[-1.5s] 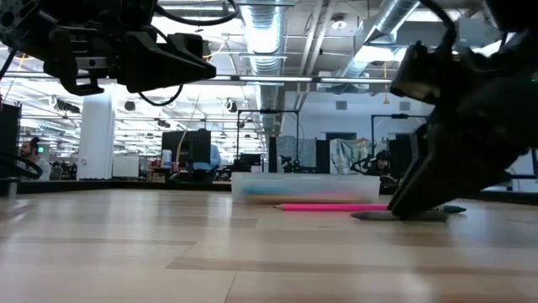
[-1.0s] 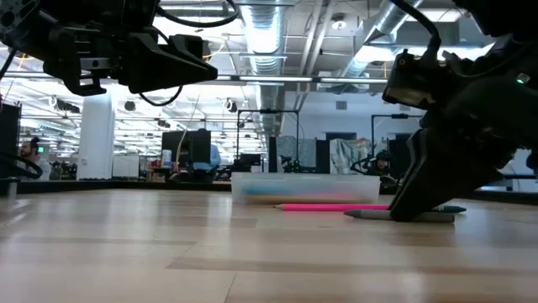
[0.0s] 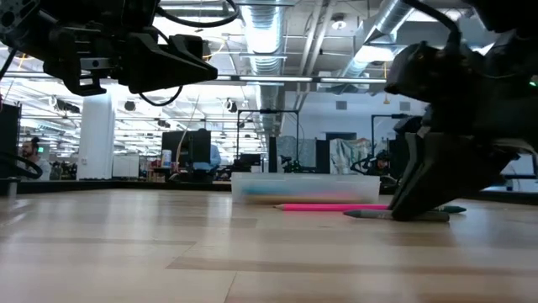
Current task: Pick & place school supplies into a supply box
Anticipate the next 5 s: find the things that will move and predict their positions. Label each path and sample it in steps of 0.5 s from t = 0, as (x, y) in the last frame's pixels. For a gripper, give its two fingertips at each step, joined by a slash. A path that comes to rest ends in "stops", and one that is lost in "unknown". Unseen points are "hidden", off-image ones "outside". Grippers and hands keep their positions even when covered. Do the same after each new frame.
gray crayon: (397, 215) (370, 199) (344, 182) (328, 172) hidden hidden hidden hidden hidden hidden hidden
robot's left gripper: (218, 73)/(210, 75) (218, 74)/(210, 75) (217, 74)/(210, 75) (218, 79)/(210, 80) (218, 80)/(211, 81) (215, 78)/(207, 78) (219, 82)/(213, 83) (253, 102)/(248, 103) (336, 165)/(335, 170) (335, 193)/(335, 198) (314, 212)/(313, 216)
robot's right gripper: (406, 227)/(406, 226) (370, 170)/(370, 169) (328, 163)/(328, 163) (321, 167)/(321, 167) (319, 170)/(321, 163) (336, 125)/(336, 120) (404, 118)/(400, 117) (412, 123)/(406, 123) (415, 126)/(409, 125) stops

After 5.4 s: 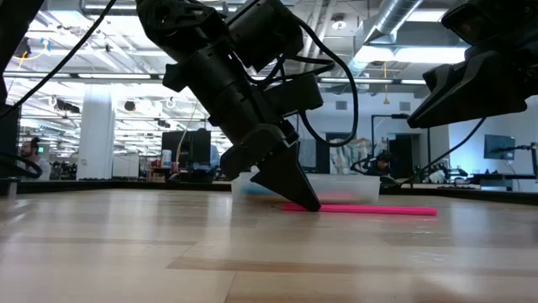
pink pencil: (355, 209) (344, 208) (326, 207) (290, 207) (271, 207) (285, 208) (299, 210) (314, 211) stops
robot's left gripper: (302, 220)/(302, 220) (291, 225)/(291, 226) (268, 233)/(268, 234) (243, 213)/(243, 213) (217, 222)/(216, 223) (219, 225)/(218, 226) (247, 216)/(247, 216) (277, 192)/(276, 192) (254, 206)/(254, 206) stops
robot's right gripper: (418, 125)/(411, 124) (465, 166)/(456, 167) (492, 194)/(485, 194) (492, 195)/(485, 194) (488, 193)/(482, 193) (484, 190)/(478, 190) (483, 190)/(478, 190) (482, 188)/(476, 188) (425, 166)/(418, 167) (361, 196)/(357, 195) (371, 236)/(365, 233)

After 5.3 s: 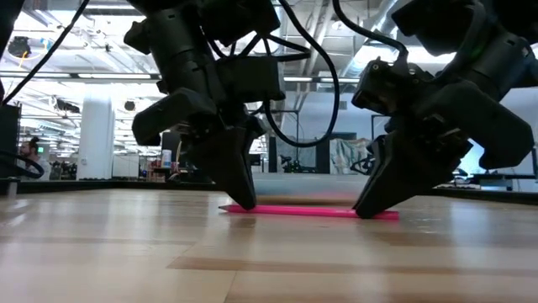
pink pencil: (308, 211) (332, 212) (348, 203) (339, 163) (316, 147) hidden hidden hidden hidden hidden hidden
robot's left gripper: (254, 206)/(253, 206) (257, 171)/(257, 171) (232, 98)/(232, 98) (219, 99)/(219, 99) (218, 99)/(218, 99) (216, 103)/(216, 103) (213, 108)/(213, 108) (229, 100)/(229, 100) (233, 105)/(233, 105) (233, 106)/(233, 106) (239, 117)/(239, 117)
robot's right gripper: (380, 239)/(379, 238) (402, 234)/(402, 234) (413, 215)/(413, 215) (389, 158)/(389, 158) (342, 157)/(342, 156) (337, 167)/(337, 159) (429, 109)/(421, 108) outside outside outside outside

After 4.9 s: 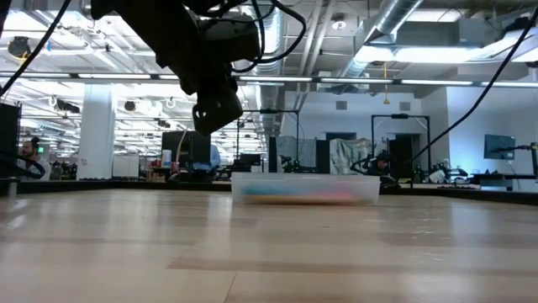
robot's left gripper: (238, 113)/(238, 113) (240, 121)/(240, 121) (240, 120)/(240, 120) (240, 121)/(240, 121) (232, 112)/(232, 112) (226, 109)/(226, 109) stops

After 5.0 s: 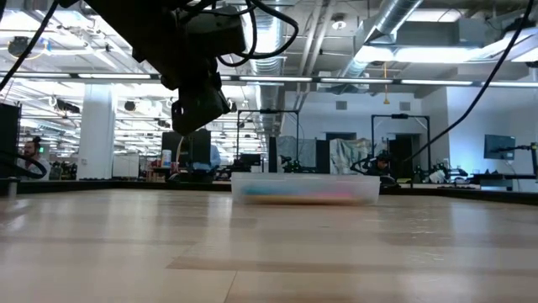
dark green crayon: hidden hidden hidden (479, 193) (382, 158) (339, 149) (341, 165) hidden hidden hidden hidden
robot's left gripper: (226, 109)/(226, 109) (226, 109)/(226, 109) (224, 106)/(224, 106) (213, 80)/(213, 80) (201, 78)/(201, 78) (187, 78)/(187, 78) (184, 82)/(184, 82) (183, 84)/(183, 84) (184, 84)/(184, 84) (183, 89)/(183, 89) (183, 89)/(183, 89)
robot's right gripper: outside outside outside (482, 193)/(482, 193) (377, 153)/(377, 153) (328, 146)/(329, 145) (320, 159)/(321, 150) (294, 118)/(300, 118) (293, 149)/(299, 149) (283, 173)/(288, 174) (273, 174)/(276, 174)

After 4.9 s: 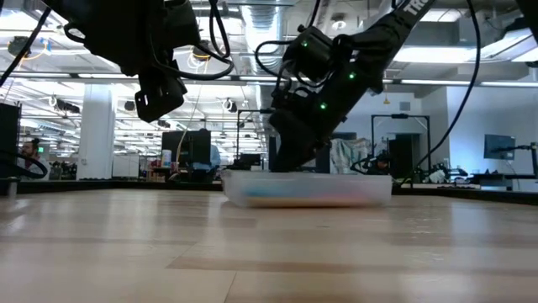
robot's left gripper: (183, 89)/(183, 89) (180, 89)/(180, 89) (168, 100)/(168, 100) (170, 104)/(170, 104) (236, 91)/(236, 91) (293, 67)/(293, 67) (229, 85)/(229, 85) (212, 156)/(212, 156) (211, 185)/(211, 185) (217, 191)/(217, 191) (214, 208)/(212, 207)
robot's right gripper: (273, 174)/(277, 174) (271, 175)/(271, 173) (294, 120)/(292, 121) (438, 82)/(429, 87) (481, 47)/(469, 54) (481, 56)/(469, 63) (480, 103)/(468, 103) (456, 119)/(448, 119) (476, 132)/(469, 134) (480, 194)/(477, 194) (472, 194)/(469, 194)

